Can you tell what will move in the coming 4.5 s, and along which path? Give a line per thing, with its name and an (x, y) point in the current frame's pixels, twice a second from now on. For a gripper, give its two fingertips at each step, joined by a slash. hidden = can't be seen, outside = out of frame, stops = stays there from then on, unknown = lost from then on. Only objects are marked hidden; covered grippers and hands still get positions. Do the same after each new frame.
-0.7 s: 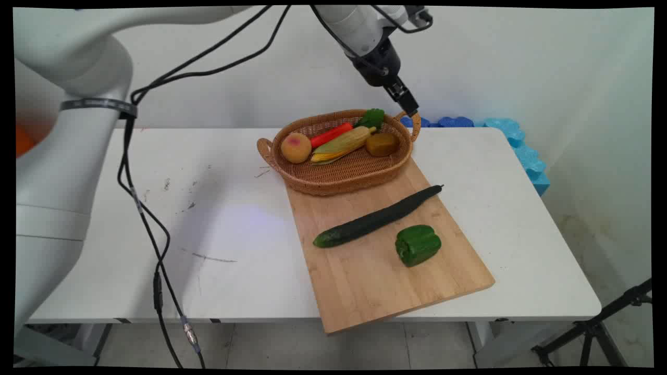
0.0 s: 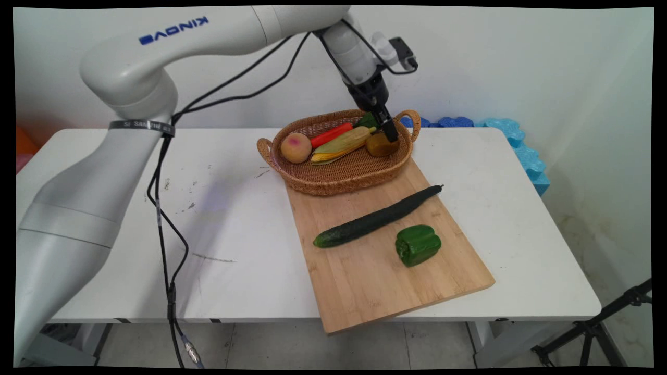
brown potato: (381, 145) (381, 145) (383, 141) (388, 132) (390, 107) (367, 131) (342, 168) (340, 212) (345, 244) (357, 257)
black robot gripper: (394, 141)/(387, 125) (391, 148)/(384, 133) (391, 149)/(384, 134) (395, 137)/(389, 125) (400, 111)/(393, 102) (379, 137)/(372, 126) (354, 175)/(348, 161) (346, 222)/(341, 206) (348, 256)/(344, 237) (359, 271)/(353, 249)

